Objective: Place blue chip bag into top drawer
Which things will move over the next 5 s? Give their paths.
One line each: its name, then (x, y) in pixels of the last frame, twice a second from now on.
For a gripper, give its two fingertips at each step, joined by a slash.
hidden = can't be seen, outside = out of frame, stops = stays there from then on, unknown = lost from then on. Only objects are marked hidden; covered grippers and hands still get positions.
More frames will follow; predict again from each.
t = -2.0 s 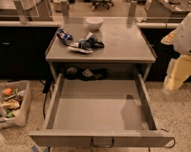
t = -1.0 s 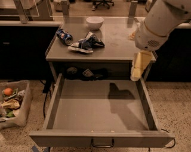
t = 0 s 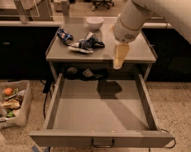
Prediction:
blue chip bag: (87, 44) (87, 44) (87, 44) (87, 44) (87, 44) (87, 43) (86, 43) (87, 45) (87, 45) (87, 40) (91, 35)
robot gripper: (117, 67)/(110, 30) (112, 57)/(104, 22) (107, 49)/(96, 22) (105, 50)/(94, 22) (100, 52)/(88, 24) (95, 52)/(85, 28) (92, 48)/(86, 34) (91, 44)/(88, 38) (90, 42)/(88, 39) (90, 37)/(88, 33) (96, 32)/(93, 26)

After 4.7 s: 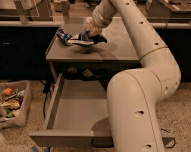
blue chip bag: (87, 39) (93, 34) (98, 28) (101, 31) (103, 33) (106, 39) (107, 53) (105, 68) (102, 81) (99, 91) (97, 97)
robot gripper: (90, 36)/(88, 31) (98, 30)/(95, 24) (106, 24)/(103, 17) (110, 26)/(106, 19) (114, 28)/(109, 20) (117, 34)/(112, 26) (119, 49)/(115, 40) (117, 65)/(113, 56) (111, 78)/(108, 70) (108, 88)/(105, 81) (105, 94)/(102, 88)

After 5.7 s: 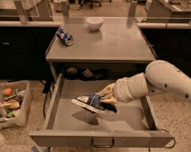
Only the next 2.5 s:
blue chip bag: (94, 104) (93, 104) (94, 107) (95, 109) (95, 109) (93, 111)
robot gripper: (101, 101)/(98, 95) (98, 101)/(96, 96) (98, 104)/(97, 99) (99, 107)/(97, 102) (99, 107)/(97, 102) (99, 118)/(100, 94)

